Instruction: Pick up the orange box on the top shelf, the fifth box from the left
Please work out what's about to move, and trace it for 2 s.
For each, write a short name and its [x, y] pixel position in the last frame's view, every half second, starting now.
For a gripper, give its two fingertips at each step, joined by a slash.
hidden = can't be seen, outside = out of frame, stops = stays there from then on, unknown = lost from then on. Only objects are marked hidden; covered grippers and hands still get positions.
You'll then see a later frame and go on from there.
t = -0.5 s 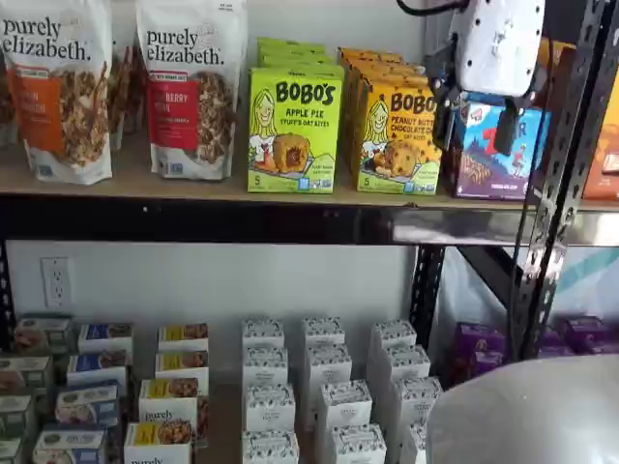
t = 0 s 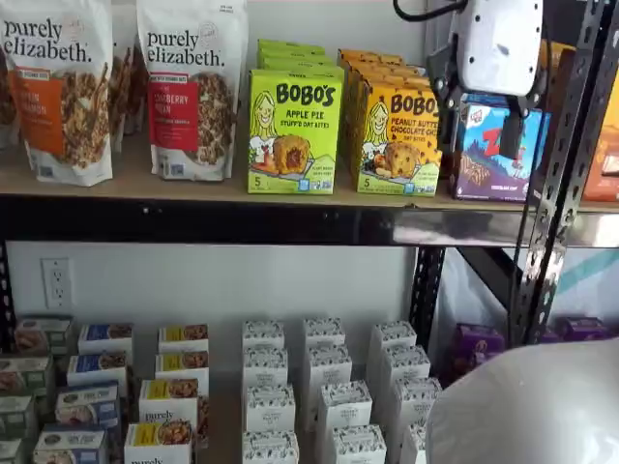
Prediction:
robot gripper: [445, 151]/[508, 158] [427, 143]/[485, 149] [408, 134]/[462, 141] [401, 121]/[453, 129] [397, 113]/[448, 122]

